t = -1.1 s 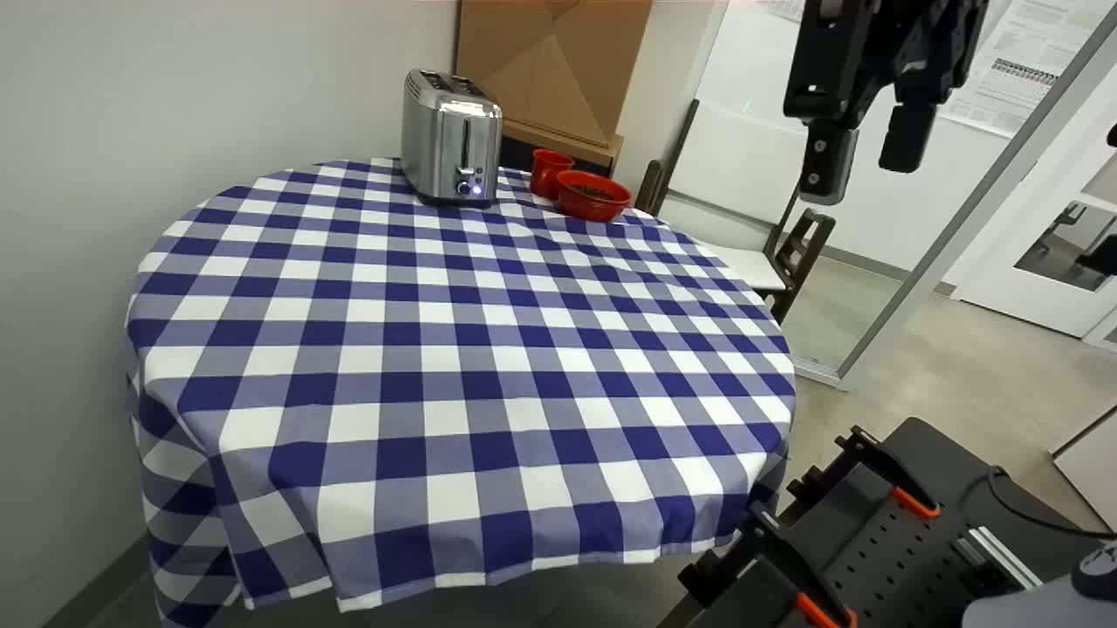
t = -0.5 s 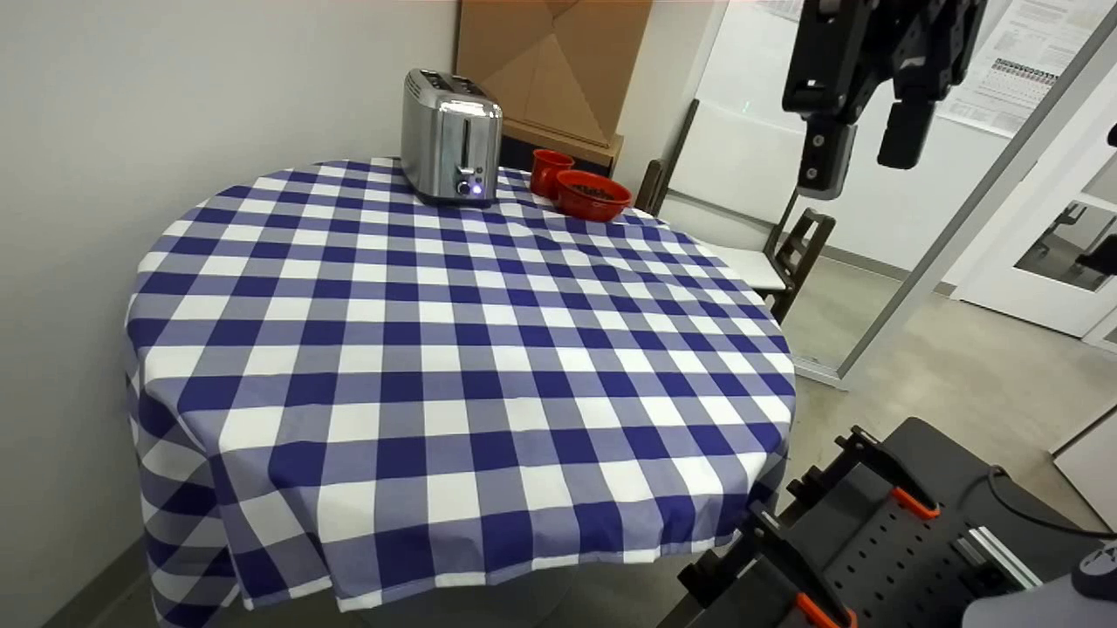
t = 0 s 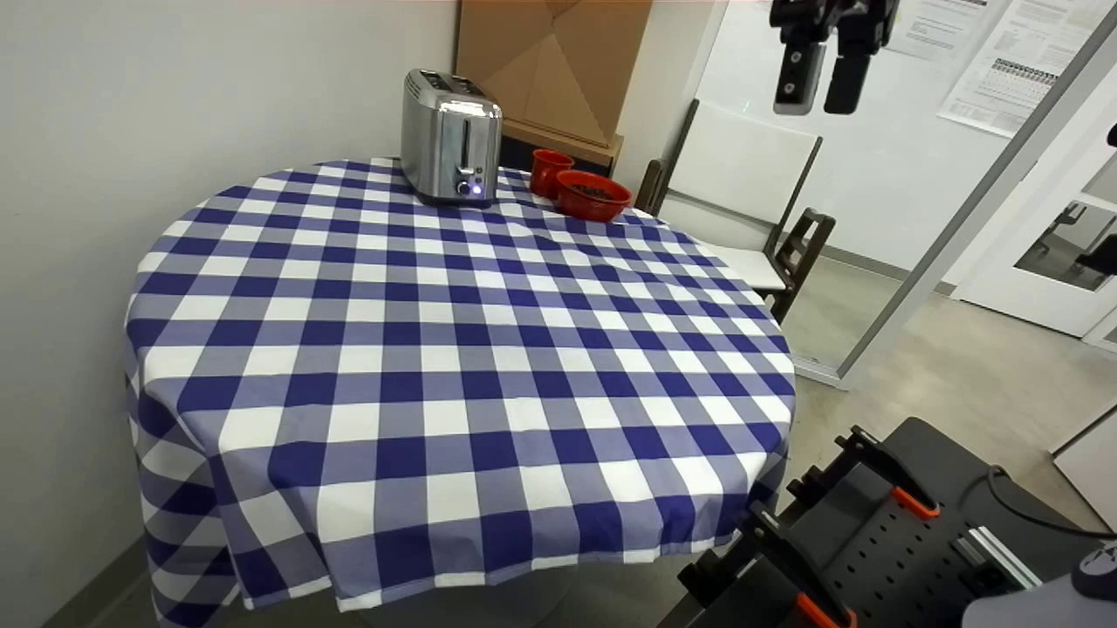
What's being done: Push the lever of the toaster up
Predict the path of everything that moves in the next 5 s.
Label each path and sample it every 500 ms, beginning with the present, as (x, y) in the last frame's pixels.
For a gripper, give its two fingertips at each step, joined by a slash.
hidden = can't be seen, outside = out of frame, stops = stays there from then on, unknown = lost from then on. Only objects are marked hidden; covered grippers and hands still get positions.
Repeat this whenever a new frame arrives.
gripper: (835, 111)/(789, 115) (762, 89)/(716, 102) (672, 105)/(623, 120) (601, 105)/(549, 115) (577, 114)/(525, 122) (553, 130)/(503, 141) (547, 149)/(499, 163) (534, 163)/(488, 178) (530, 163)/(485, 178) (536, 179)/(492, 195) (530, 184)/(487, 198)

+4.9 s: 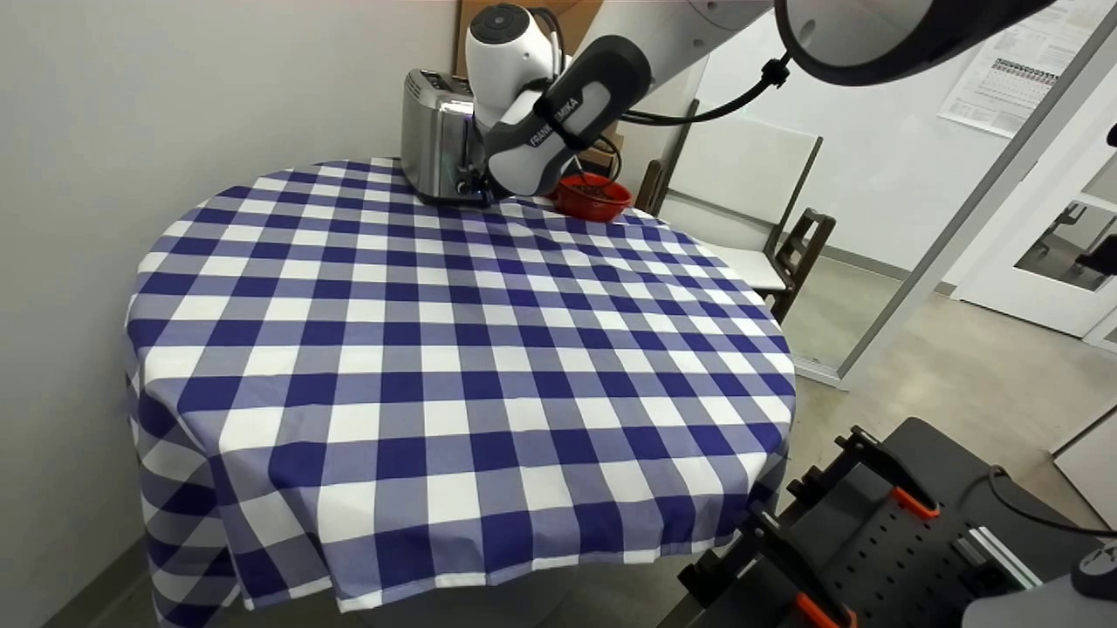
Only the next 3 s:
toaster lever: (466, 171) (466, 171) hidden (468, 133) stops
gripper: (532, 183)/(489, 198) (526, 177)/(483, 191) (522, 177)/(478, 190) (522, 177)/(475, 192) (566, 146)/(516, 159) (658, 128)/(603, 123) (754, 73)/(705, 67)

